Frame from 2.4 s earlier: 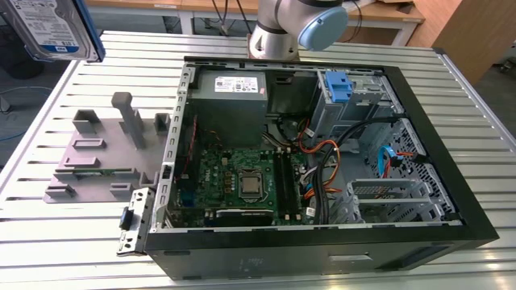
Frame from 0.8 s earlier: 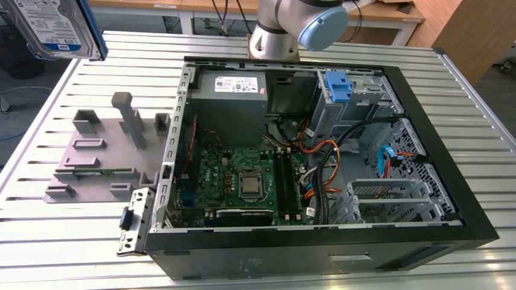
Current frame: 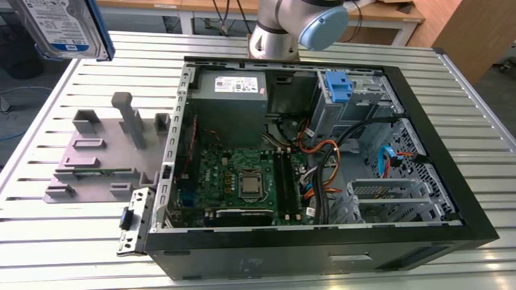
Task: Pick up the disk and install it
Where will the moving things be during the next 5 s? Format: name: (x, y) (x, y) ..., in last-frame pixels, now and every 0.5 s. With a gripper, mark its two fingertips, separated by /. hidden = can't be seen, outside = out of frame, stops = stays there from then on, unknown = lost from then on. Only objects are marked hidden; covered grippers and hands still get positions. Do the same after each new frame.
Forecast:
hard disk in blue caddy: (55, 15) (57, 15) (58, 15) (59, 15) (62, 15) (65, 16) (69, 16) (71, 16) (72, 16) stops

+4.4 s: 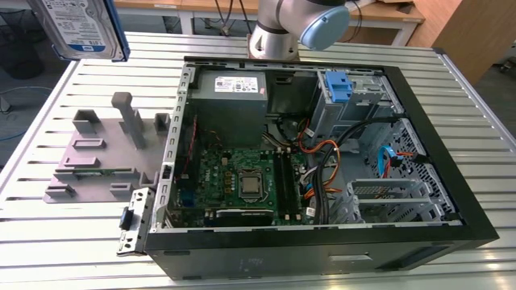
hard disk in blue caddy: (72, 16) (75, 16) (79, 16) (83, 17) (89, 17) (95, 17) (103, 18) (111, 20) (116, 24) stops

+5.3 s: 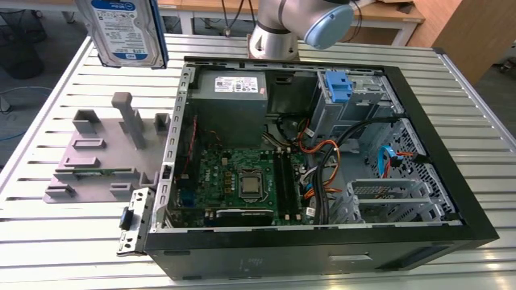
hard disk in blue caddy: (118, 25) (118, 23) (124, 22) (133, 23) (146, 23) (160, 23) (176, 24) (192, 25) (205, 25) (217, 26) (229, 26)

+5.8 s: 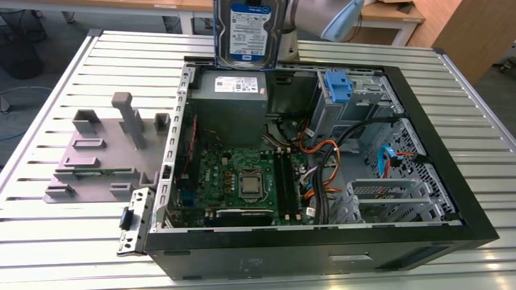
hard disk in blue caddy: (248, 27) (256, 27) (263, 27) (270, 28) (277, 28) (280, 30) (280, 32) (282, 35) (283, 38) (284, 41) (286, 44)
robot gripper: (253, 5)/(253, 0) (261, 5)/(261, 0) (269, 6)/(269, 0) (277, 7)/(276, 0) (285, 7)/(284, 0) (288, 9)/(286, 0) (289, 11)/(288, 1) (291, 14)/(289, 3) (292, 17)/(290, 5) (293, 20)/(292, 8) (295, 23)/(293, 11)

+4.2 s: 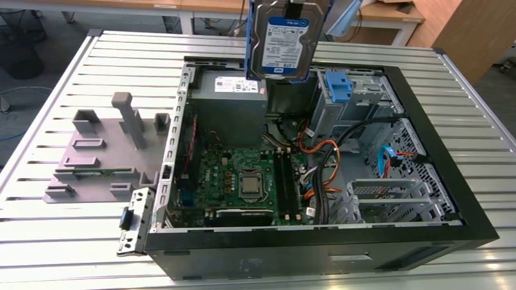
hard disk in blue caddy: (284, 39) (285, 42) (286, 45) (288, 49) (290, 53) (291, 56) (292, 60) (293, 63) (293, 67) (294, 70) (295, 73)
robot gripper: (293, 19)/(291, 6) (294, 21)/(292, 9) (295, 24)/(294, 12) (297, 28)/(295, 16) (299, 32)/(296, 20) (300, 36)/(297, 23) (301, 40)/(298, 27) (302, 44)/(299, 30) (303, 48)/(300, 34) (304, 50)/(301, 37) (305, 54)/(302, 40)

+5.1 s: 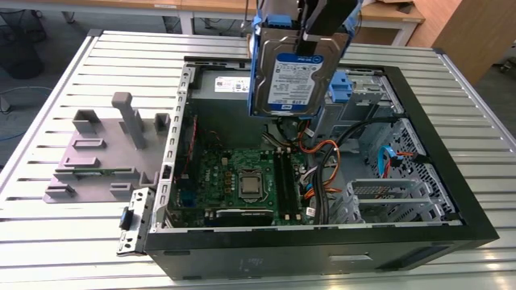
hard disk in blue caddy: (295, 73) (297, 78) (298, 81) (298, 83) (299, 84) (299, 86) (299, 86) (300, 87) (301, 88) stops
robot gripper: (305, 55)/(302, 41) (306, 60)/(304, 46) (307, 64)/(304, 49) (307, 66)/(305, 52) (308, 68)/(305, 53) (308, 69)/(306, 54) (309, 69)/(306, 55) (310, 70)/(307, 56) (311, 71)/(308, 57) stops

